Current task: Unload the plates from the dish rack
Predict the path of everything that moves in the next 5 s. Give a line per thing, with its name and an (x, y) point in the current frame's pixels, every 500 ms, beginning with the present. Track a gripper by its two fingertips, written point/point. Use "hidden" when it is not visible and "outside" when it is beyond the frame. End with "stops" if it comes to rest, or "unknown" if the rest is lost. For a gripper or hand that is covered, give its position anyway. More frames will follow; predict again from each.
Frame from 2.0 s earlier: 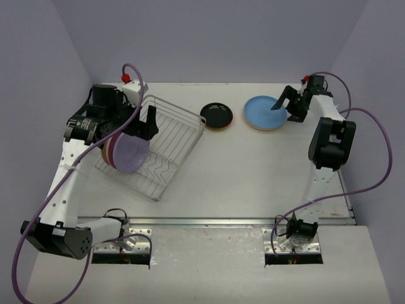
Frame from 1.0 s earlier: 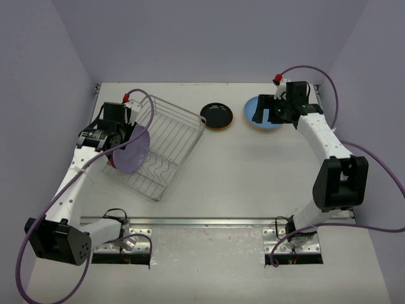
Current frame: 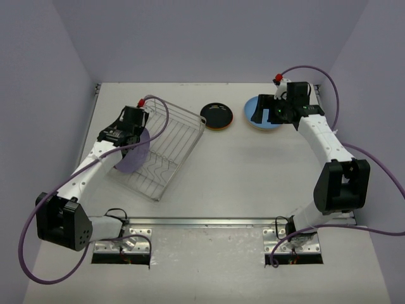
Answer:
purple plate: (131, 149) (131, 149) (130, 144) (129, 135) (165, 132) (177, 149) (192, 144) (232, 121) (263, 104) (264, 106) (265, 111)
robot's left gripper: (121, 137)/(124, 139) (119, 137)/(119, 137) (113, 133)/(113, 133) (107, 122)/(108, 122) (143, 119)/(144, 119) (162, 140)/(162, 140) (158, 136)/(169, 144) (130, 118)/(154, 128) (127, 116)/(151, 126) (128, 121)/(152, 130) (119, 120)/(144, 128)
robot's right gripper: (253, 119)/(271, 119) (252, 119)/(271, 119) (251, 119)/(270, 120) (251, 119)/(269, 120) (226, 122)/(242, 117) (193, 141)/(203, 130) (202, 135)/(202, 135) (266, 112)/(266, 112) (283, 105)/(283, 105) (278, 110)/(281, 113) (273, 103)/(287, 114)

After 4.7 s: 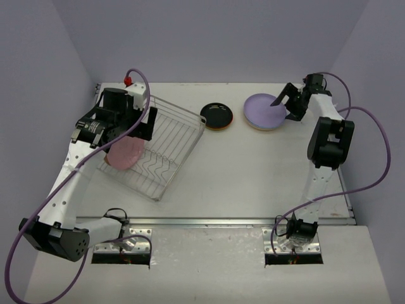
pink plate: (126, 146) (126, 146) (126, 146) (126, 146) (126, 146) (126, 146) (127, 144) (132, 121) (154, 123) (183, 140) (210, 119)
robot's left gripper: (128, 121)/(151, 130) (113, 123)/(130, 129) (108, 129)/(116, 133) (114, 129)/(120, 133) (116, 130)/(120, 132) (116, 130)/(117, 130) (116, 130)/(117, 130) (108, 110)/(108, 110) (141, 106)/(141, 106) (163, 125)/(163, 125) (154, 121)/(172, 136)
robot's right gripper: (272, 105)/(285, 117) (273, 96)/(290, 104) (254, 97)/(273, 100) (252, 103)/(271, 105) (252, 103)/(270, 105) (251, 105)/(269, 108) (251, 104)/(269, 107) (248, 104)/(265, 106) (213, 119)/(228, 108) (196, 128)/(207, 117) (213, 119)/(213, 119)

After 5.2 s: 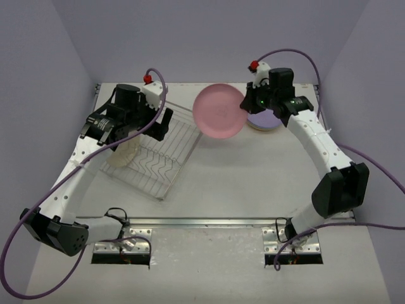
pink plate: (220, 111) (263, 99) (263, 102) (266, 110) stops
cream plate: (122, 144) (122, 144) (122, 144) (122, 144) (122, 144) (122, 144) (122, 144) (122, 142) (120, 130) (119, 99) (157, 126)
robot's left gripper: (147, 116)/(167, 129) (135, 117)/(157, 128) (133, 119)/(156, 130) (130, 117)/(153, 128) (108, 118)/(129, 128) (108, 125)/(121, 132) (111, 129)/(117, 132) (108, 130)/(109, 130) (102, 120)/(102, 120) (93, 89)/(93, 89) (140, 117)/(140, 117)
robot's right gripper: (242, 105)/(242, 105) (283, 102)/(283, 102) (281, 106)/(281, 106) (276, 102)/(292, 109) (271, 97)/(291, 98) (256, 122)/(275, 123) (256, 120)/(275, 121) (255, 120)/(273, 122) (254, 120)/(272, 122) (250, 120)/(267, 121) (214, 120)/(229, 111)

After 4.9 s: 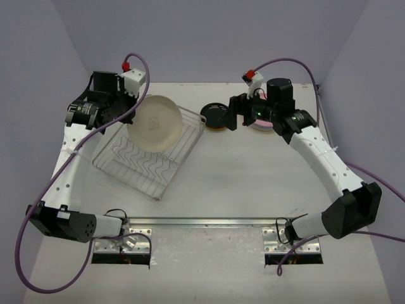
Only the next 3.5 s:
cream plate: (154, 123) (174, 142) (182, 143) (236, 108) (266, 99) (267, 101) (266, 108) (266, 108)
robot's left gripper: (135, 113)/(135, 113) (159, 132)/(159, 132) (161, 132)/(165, 134) (144, 121)/(165, 131) (141, 120)/(163, 129) (141, 120)/(162, 129) (140, 120)/(162, 128) (130, 122)/(153, 131)
robot's right gripper: (219, 120)/(235, 112) (195, 126)/(210, 114) (199, 127)/(199, 127) (250, 103)/(250, 103) (290, 105)/(290, 105) (286, 106)/(286, 106) (277, 101)/(292, 108) (263, 126)/(282, 123)

